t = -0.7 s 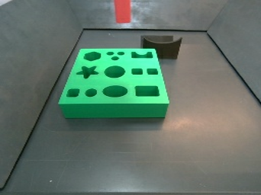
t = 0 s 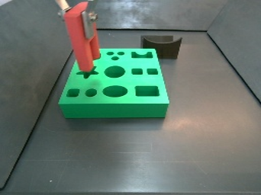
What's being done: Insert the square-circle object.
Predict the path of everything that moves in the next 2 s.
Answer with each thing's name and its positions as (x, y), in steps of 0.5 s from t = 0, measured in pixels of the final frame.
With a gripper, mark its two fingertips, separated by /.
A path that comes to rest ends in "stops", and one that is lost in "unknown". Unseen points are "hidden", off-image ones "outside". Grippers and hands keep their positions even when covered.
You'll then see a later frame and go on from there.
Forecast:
red two-pronged peg: (83, 36) (81, 51) (81, 60) (79, 66) (76, 69)
robot gripper: (90, 37)/(72, 33) (85, 53)/(74, 45) (81, 63)/(76, 53) (75, 69)/(76, 59) (68, 74)/(74, 64)

